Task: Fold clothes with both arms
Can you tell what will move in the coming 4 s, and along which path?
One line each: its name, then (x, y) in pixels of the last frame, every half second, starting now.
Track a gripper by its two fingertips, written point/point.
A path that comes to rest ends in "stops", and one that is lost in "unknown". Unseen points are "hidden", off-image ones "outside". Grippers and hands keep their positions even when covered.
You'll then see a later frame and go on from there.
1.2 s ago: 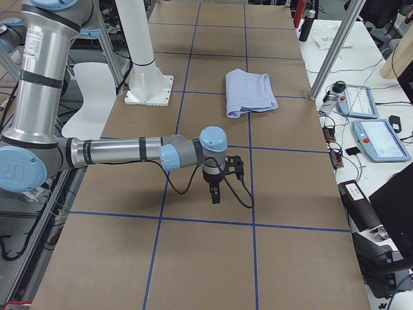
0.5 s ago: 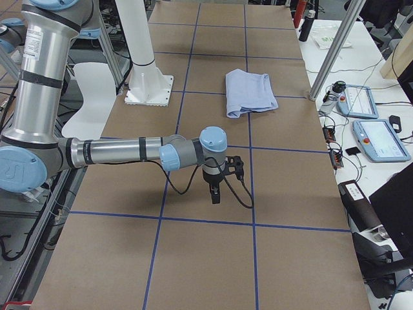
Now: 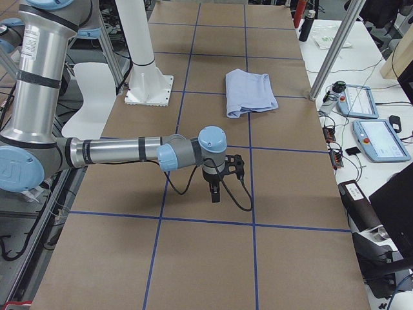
robot's right gripper: (213, 179)/(215, 200) (211, 184)/(210, 206) (203, 190)/(204, 212) stops

